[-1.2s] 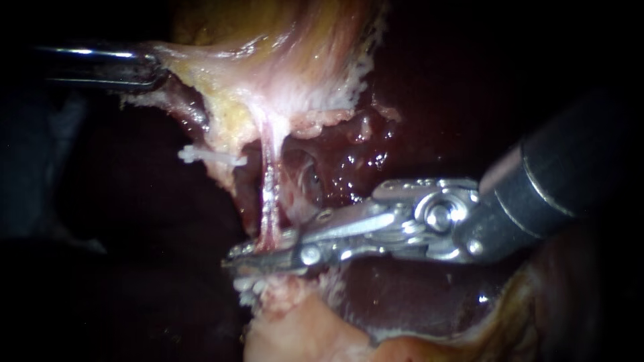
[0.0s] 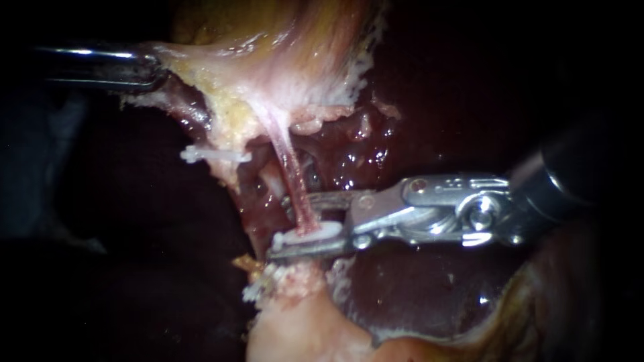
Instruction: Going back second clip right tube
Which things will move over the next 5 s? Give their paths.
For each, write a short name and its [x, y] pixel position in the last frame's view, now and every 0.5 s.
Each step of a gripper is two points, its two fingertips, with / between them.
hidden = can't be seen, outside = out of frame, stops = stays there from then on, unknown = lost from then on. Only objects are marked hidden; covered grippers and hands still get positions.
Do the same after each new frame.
white surgical clip: [307, 235] [326, 231] [327, 228] [292, 232] [271, 232] [261, 233] [254, 238] [251, 245] [252, 259] [251, 274] [255, 282]
white surgical clip: hidden [315, 246] [310, 244] [284, 246] [268, 247] [259, 247] [255, 251] [252, 256] [253, 269] [253, 283] [257, 291]
thin pink tissue tube: [293, 183] [303, 182] [299, 181] [277, 182] [265, 181] [260, 182] [258, 184] [258, 188] [260, 195] [261, 204] [263, 208]
right gripper: [286, 203]/[268, 255] [302, 198]/[287, 255] [302, 195]/[287, 254] [269, 199]/[254, 255] [249, 201]/[234, 255] [238, 201]/[223, 256] [232, 206]/[216, 260] [228, 212]/[213, 266] [228, 228]/[214, 282] [224, 242]/[214, 300] [225, 252]/[220, 313]

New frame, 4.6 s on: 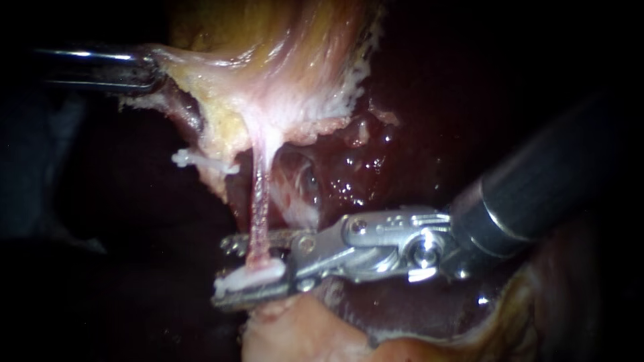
white surgical clip: [251, 277] [257, 284] [245, 280] [234, 276] [232, 268] [237, 253] [250, 241] [263, 239] stops
white surgical clip: [253, 286] [259, 293] [247, 289] [238, 286] [240, 278] [247, 263] [258, 251] [270, 248] stops
thin pink tissue tube: [261, 205] [264, 209] [255, 207] [250, 205] [254, 201] [258, 191] [265, 184] [273, 183] stops
right gripper: [222, 244]/[213, 303] [225, 253]/[221, 316] [215, 252]/[211, 312] [207, 256]/[201, 315] [206, 267]/[201, 326] [212, 250]/[205, 307] [225, 228]/[214, 282] [258, 214]/[248, 268] [329, 194]/[326, 255] [361, 186]/[362, 249] [371, 180]/[373, 244]

